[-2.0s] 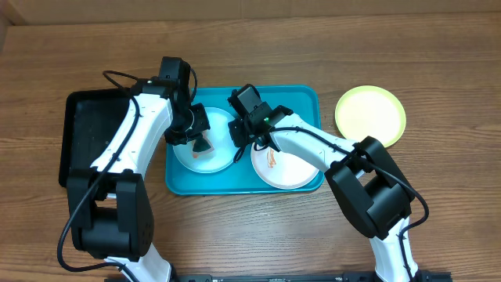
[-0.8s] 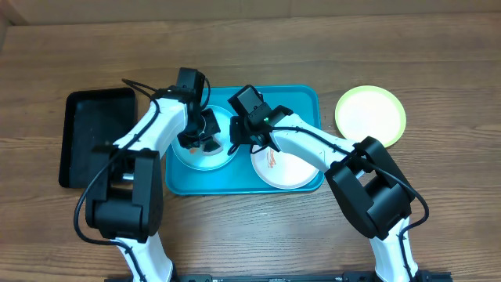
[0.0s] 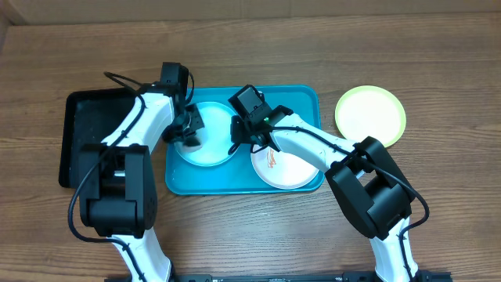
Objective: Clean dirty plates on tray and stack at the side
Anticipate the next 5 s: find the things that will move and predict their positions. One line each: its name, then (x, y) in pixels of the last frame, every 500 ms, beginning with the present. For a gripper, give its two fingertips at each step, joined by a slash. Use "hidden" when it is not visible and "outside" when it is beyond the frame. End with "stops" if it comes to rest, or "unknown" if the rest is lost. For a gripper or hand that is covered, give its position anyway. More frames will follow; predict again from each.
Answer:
light blue plate: (207, 134) (212, 129) (211, 129) (210, 132) (210, 120) (196, 103) (218, 98) (268, 106) (357, 97) (363, 106) (370, 115)
green and pink sponge: (190, 139) (206, 131) (228, 125) (165, 139) (111, 109) (99, 125) stops
robot's left gripper: (192, 132)/(192, 132) (205, 126)/(205, 126) (230, 124)/(230, 124) (164, 133)/(164, 133) (105, 102)/(105, 102) (92, 118)/(92, 118) stops
robot's right gripper: (243, 131)/(243, 131) (248, 129)/(248, 129) (247, 128)/(247, 128) (246, 129)/(246, 129) (246, 107)/(246, 107) (219, 95)/(219, 95) (232, 95)/(232, 95) (303, 92)/(303, 92) (408, 115)/(408, 115) (379, 109)/(405, 123) (306, 128)/(328, 126)

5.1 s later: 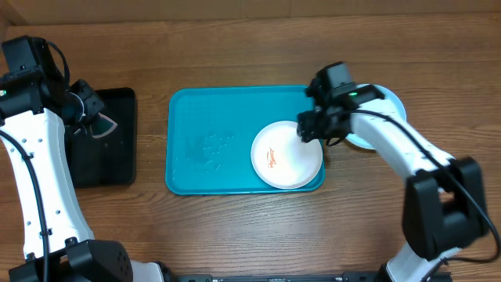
white plate: (287, 155) (284, 155) (279, 155) (259, 148) (248, 143) (240, 139) (246, 137) stops
green and pink sponge: (100, 123) (103, 124) (106, 121) (116, 113) (177, 120) (227, 127) (235, 132) (239, 141) (227, 136) (240, 136) (199, 126)
robot's left gripper: (93, 116)/(93, 116) (97, 118)/(97, 118) (99, 116)/(99, 116) (112, 112)/(112, 112) (190, 110)/(190, 110) (225, 123)/(225, 123) (238, 128)/(238, 128) (236, 138)/(236, 138) (224, 131)/(224, 131) (254, 130)/(254, 130) (200, 136)/(200, 136)
robot's right gripper: (299, 135)/(321, 130) (299, 145)/(315, 140) (298, 161)/(316, 159) (292, 147)/(292, 147) (263, 148)/(263, 148) (281, 140)/(281, 140) (281, 140)/(281, 140) (280, 141)/(280, 141) (280, 140)/(280, 140) (283, 140)/(283, 140) (274, 142)/(274, 142)

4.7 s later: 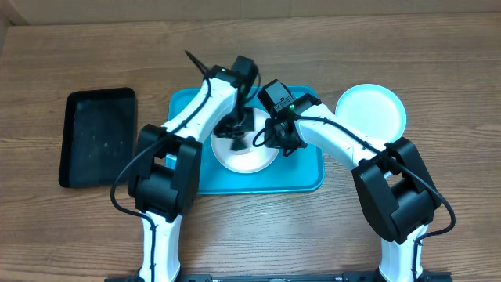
white plate: (245, 140) (244, 137) (235, 120) (219, 96) (248, 97) (331, 96) (370, 109) (370, 116) stops
green and pink sponge: (238, 140) (172, 117) (108, 116) (71, 136) (73, 136) (75, 134) (79, 132) (93, 134) (108, 139) stops
robot's left gripper: (235, 136)/(235, 136) (177, 122)/(177, 122) (78, 115)/(78, 115) (60, 130)/(60, 130) (62, 131)/(62, 130) (62, 130)/(62, 130) (69, 126)/(70, 125) (77, 121)/(77, 121) (99, 140)/(106, 130) (92, 144)/(111, 119) (80, 150)/(116, 121)
robot's right gripper: (282, 142)/(282, 142) (279, 141)/(279, 141) (273, 113)/(273, 113) (234, 92)/(234, 92) (259, 95)/(259, 95) (387, 92)/(387, 92) (403, 125)/(412, 130) (333, 116)/(360, 128) (259, 136)/(293, 139) (272, 132)/(311, 133) (323, 171)/(366, 168)

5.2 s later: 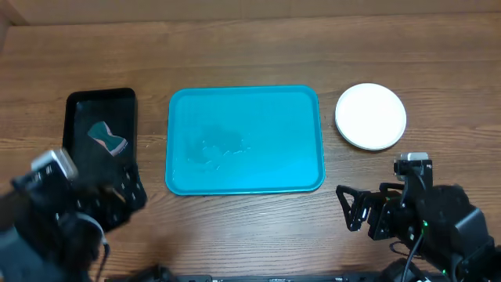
robot's left gripper: (90, 185)/(132, 160) (92, 209)/(139, 186) (92, 209)/(139, 186) (92, 209)/(139, 186) (91, 209)/(138, 186) (91, 209)/(138, 186) (91, 209)/(138, 186) (91, 209)/(138, 186) (104, 204)/(149, 184) (143, 155)/(189, 163) (134, 159)/(176, 157)
robot's right gripper: (338, 189)/(380, 185) (340, 187)/(382, 183) (342, 192)/(385, 188) (351, 154)/(389, 149) (348, 163)/(384, 154) (365, 158)/(403, 158) (372, 156)/(413, 158) stops

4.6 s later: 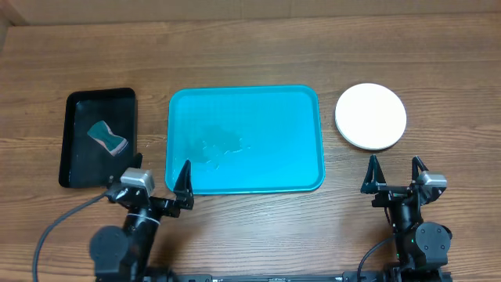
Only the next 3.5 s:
robot's left gripper: (141, 155)/(186, 161) (134, 161)/(175, 157) (138, 167)/(179, 164) stops

